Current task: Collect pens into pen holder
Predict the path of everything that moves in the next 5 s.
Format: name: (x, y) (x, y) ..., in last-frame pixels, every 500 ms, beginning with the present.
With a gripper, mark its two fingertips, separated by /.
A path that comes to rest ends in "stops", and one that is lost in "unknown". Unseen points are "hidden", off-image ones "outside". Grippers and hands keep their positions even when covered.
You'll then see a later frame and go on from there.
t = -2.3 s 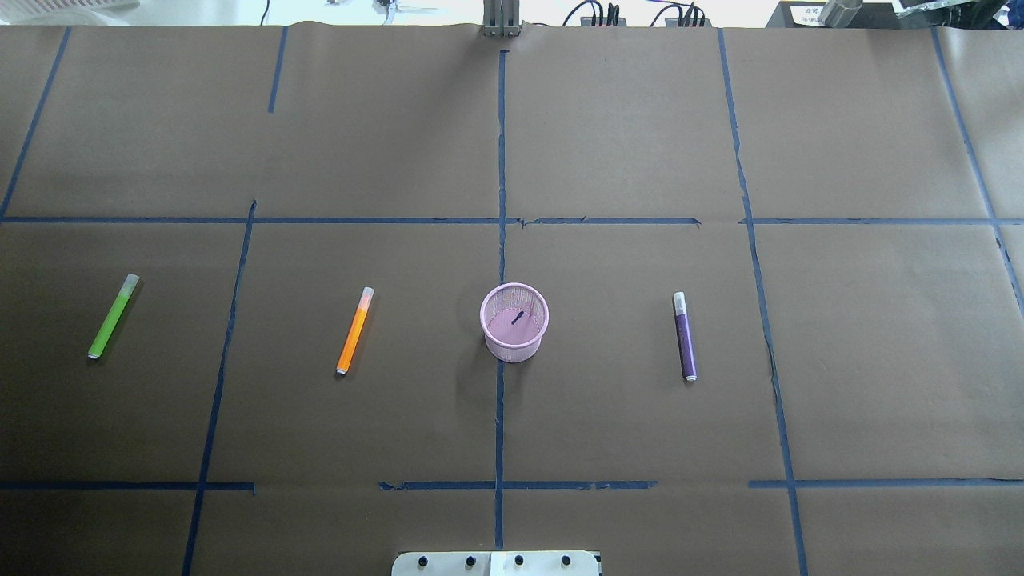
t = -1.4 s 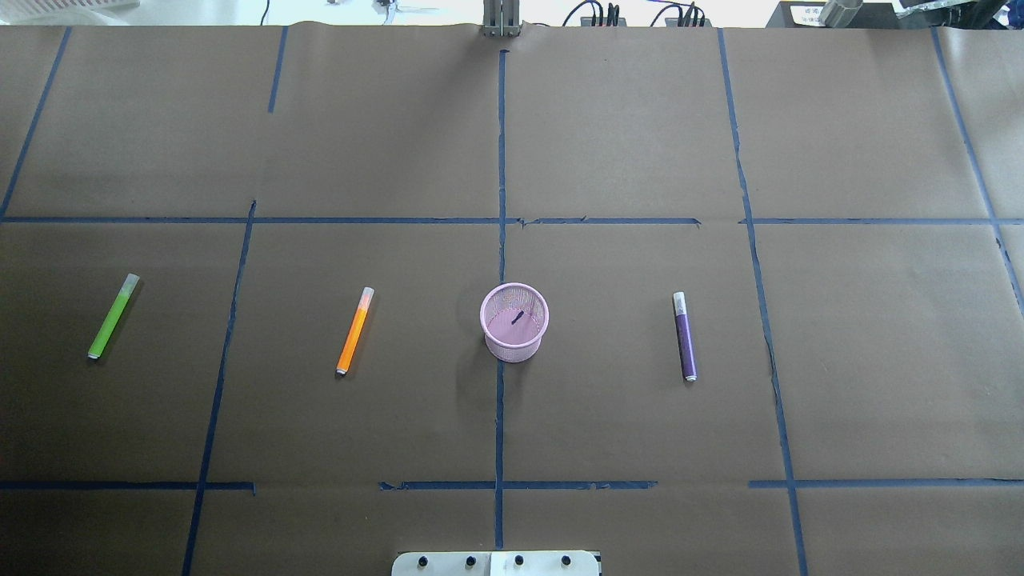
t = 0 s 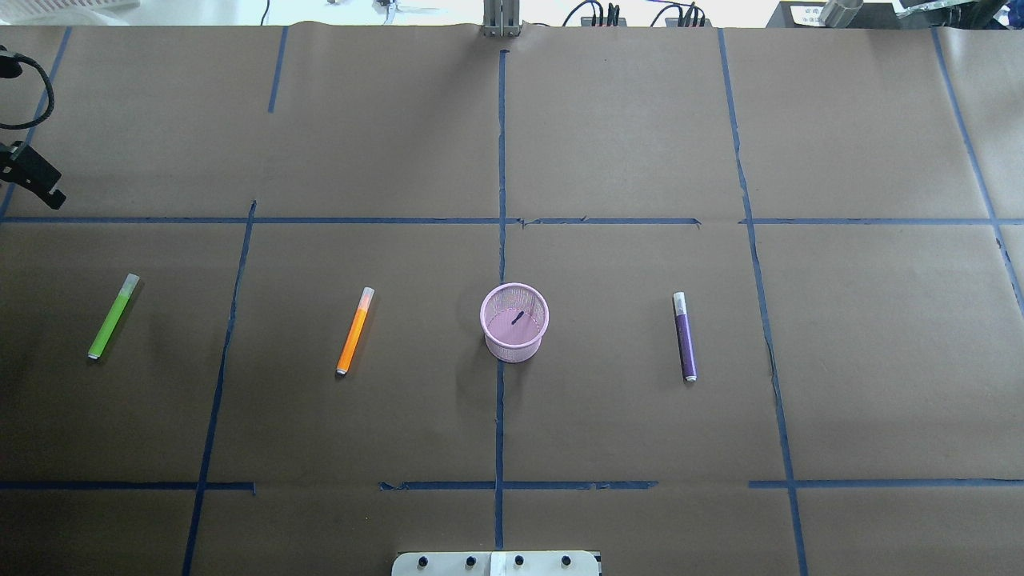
robot's left gripper: outside/(56, 204) (12, 199)/(69, 212) (14, 200)/(71, 214) (16, 202)/(73, 215) (32, 212)/(88, 226) (78, 250)/(131, 266) (76, 276)/(126, 295) (85, 282)/(133, 301) (93, 290)/(142, 308) (94, 290)/(142, 309) (107, 294)/(139, 307)

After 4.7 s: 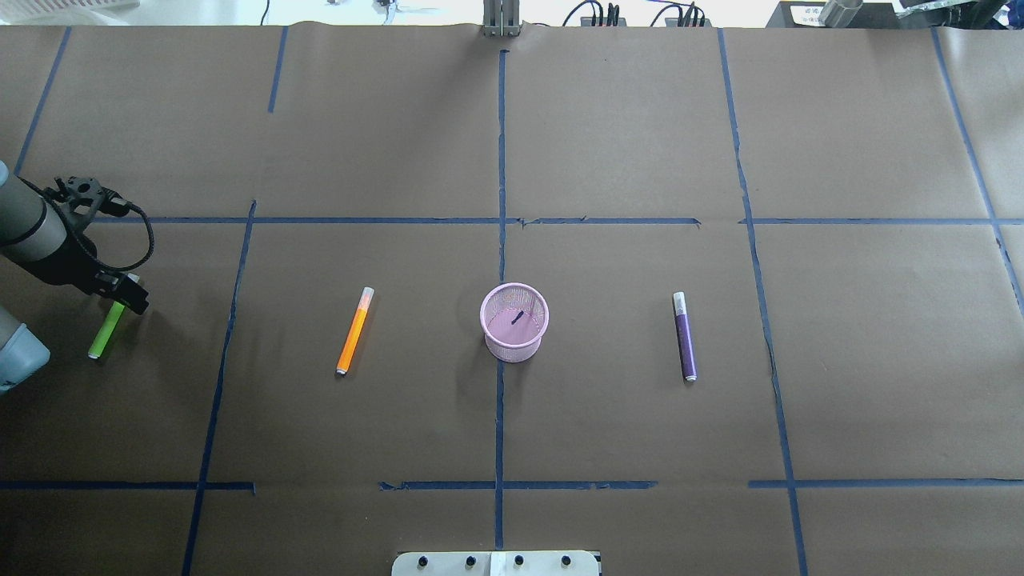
green highlighter pen: (114, 317) (114, 317) (115, 317) (119, 313) (138, 285) (223, 217) (352, 192) (471, 237) (495, 255) (520, 273) (522, 289)
robot's left gripper: (95, 291)/(142, 309) (109, 295)/(137, 306) (118, 298)/(132, 304) (126, 296)/(135, 300) (138, 271)/(147, 274) (229, 195)/(237, 199) (363, 176)/(372, 179) (476, 214)/(485, 219) (513, 234)/(522, 240) (523, 256)/(531, 262) (525, 272)/(533, 279)

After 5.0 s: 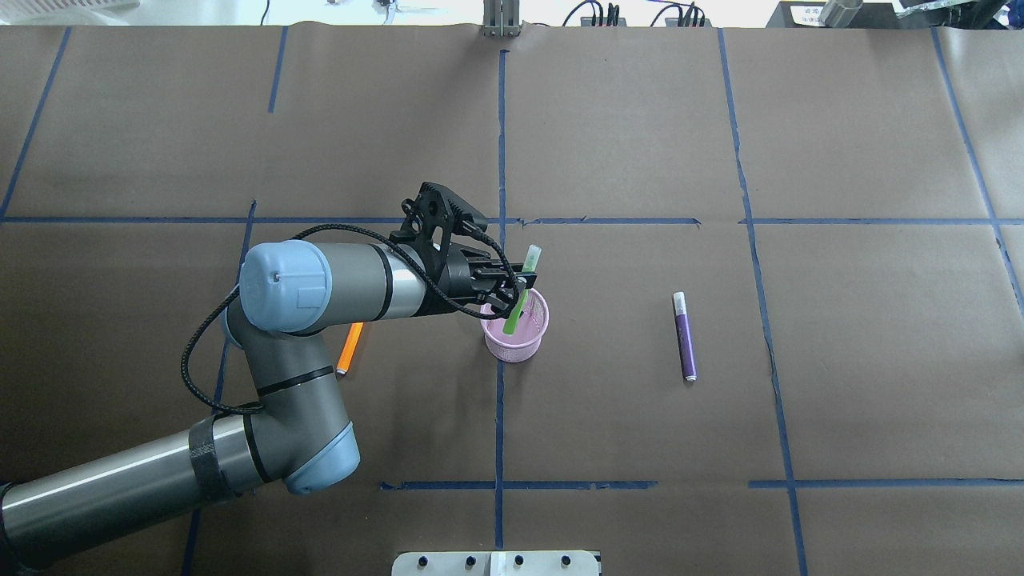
green highlighter pen: (522, 290) (522, 319) stops
robot's left gripper: (525, 273)/(532, 279) (513, 268)/(538, 287) (488, 242)/(536, 270) (411, 199)/(464, 217) (341, 225)/(395, 234) (321, 251)/(374, 267) (321, 264)/(373, 282) (319, 265)/(372, 283) (312, 269)/(365, 288) (315, 297)/(366, 319) (325, 314)/(375, 339)
robot's right gripper: outside outside outside outside outside outside outside outside outside outside (898, 193)/(907, 188)

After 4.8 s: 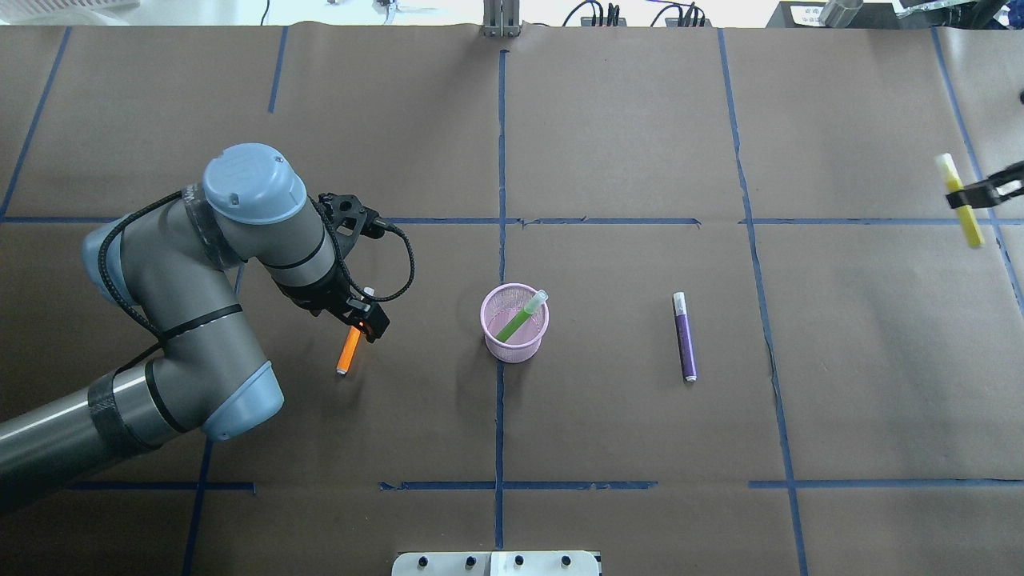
yellow highlighter pen: (960, 200) (834, 195) (740, 221) (649, 247) (562, 277) (521, 284) (510, 251) (500, 240) (494, 261) (499, 277) (505, 296)
robot's right gripper: (948, 202)/(957, 198) (823, 195)/(832, 190) (749, 207)/(759, 204) (653, 239)/(664, 236) (549, 280)/(562, 275) (507, 291)/(520, 286) (502, 245)/(515, 241) (495, 234)/(507, 231) (484, 259)/(496, 256) (492, 277)/(504, 274) (494, 283)/(506, 280)

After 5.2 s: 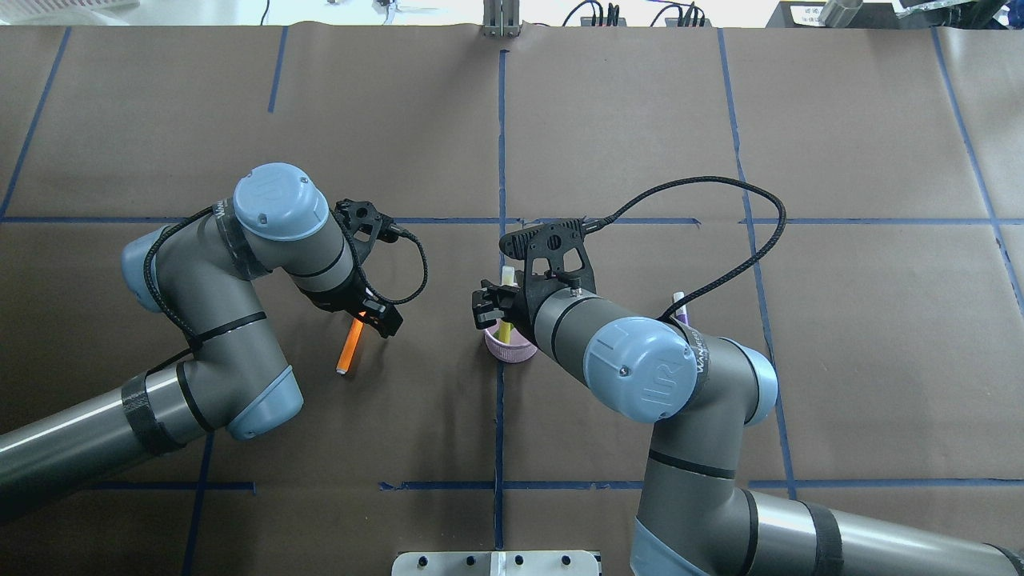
orange highlighter pen: (355, 331) (355, 331) (355, 331) (355, 331) (351, 323) (350, 283) (369, 213) (405, 173) (430, 141) (472, 154) (478, 160)
robot's left gripper: (338, 308)/(386, 332) (337, 308)/(386, 332) (340, 309)/(385, 331) (350, 316)/(375, 328) (357, 317)/(365, 322) (350, 272)/(359, 276) (371, 199)/(381, 202) (404, 158)/(416, 159) (427, 128)/(438, 127) (467, 142)/(478, 141) (474, 149)/(486, 148)
robot's right gripper: (489, 285)/(512, 279) (480, 272)/(544, 255) (532, 251)/(599, 236) (602, 235)/(668, 218) (613, 228)/(679, 211) (642, 249)/(707, 234) (666, 281)/(728, 269) (666, 297)/(728, 289) (660, 309)/(719, 305) (657, 318)/(714, 315) (650, 319)/(707, 318)

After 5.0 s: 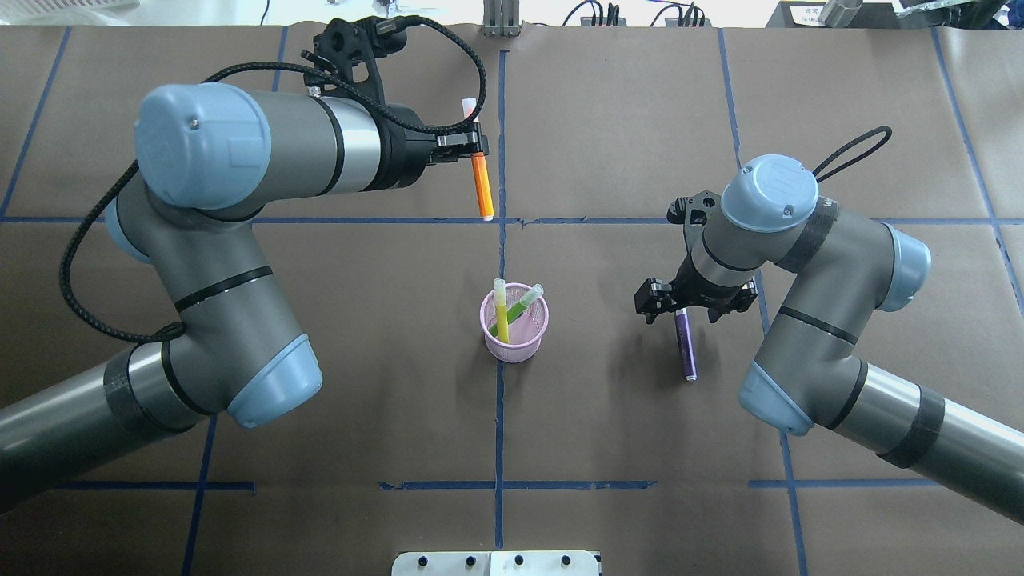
orange highlighter pen: (478, 160) (490, 222) (505, 274) (499, 279) (505, 298) (510, 305) (514, 318) stops
robot's left gripper: (474, 150)/(486, 148) (486, 210)/(496, 209) (500, 265)/(511, 265) (493, 266)/(503, 266) (500, 289)/(510, 290) (504, 290)/(515, 290) (476, 280)/(532, 283) (447, 244)/(507, 248) (366, 195)/(428, 191) (263, 136)/(326, 130) (110, 73)/(169, 65)
robot's right gripper: (650, 319)/(708, 318) (652, 320)/(709, 319) (651, 320)/(709, 319) (650, 319)/(707, 318) (648, 319)/(706, 318) (648, 319)/(706, 318) (648, 319)/(705, 318) (649, 321)/(706, 321) (658, 324)/(702, 324) (671, 327)/(687, 328) (672, 329)/(682, 329)

